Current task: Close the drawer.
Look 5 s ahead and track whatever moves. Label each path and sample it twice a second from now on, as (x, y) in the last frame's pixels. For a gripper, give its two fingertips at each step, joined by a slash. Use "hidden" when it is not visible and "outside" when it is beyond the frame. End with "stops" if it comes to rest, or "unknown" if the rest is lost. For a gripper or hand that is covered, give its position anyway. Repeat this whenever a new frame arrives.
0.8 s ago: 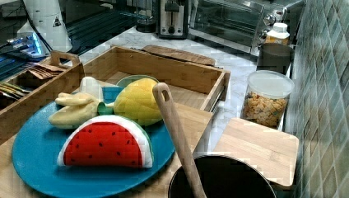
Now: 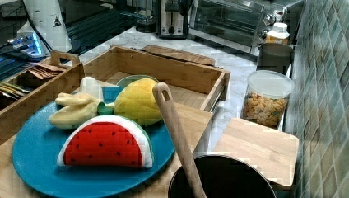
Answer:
wooden drawer: (154, 85) (154, 85) (154, 85) (154, 85) (154, 85) (154, 85) (154, 85) (152, 87) (149, 90) (143, 96) (133, 107)
black robot gripper: (183, 15)/(185, 14) (185, 22)/(187, 21) (186, 29)/(189, 28) (185, 37)/(188, 36) (185, 45)/(188, 43) (182, 52)/(184, 50) (176, 58)/(178, 57) (172, 62)/(175, 61) (169, 65)/(172, 63) (165, 70)/(168, 68) (157, 78)/(160, 77)

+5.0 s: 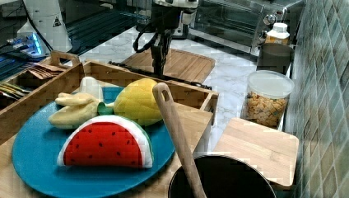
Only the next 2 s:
black robot gripper: (157, 78)/(160, 77) (145, 87)/(148, 85) (137, 92)/(141, 91) stops

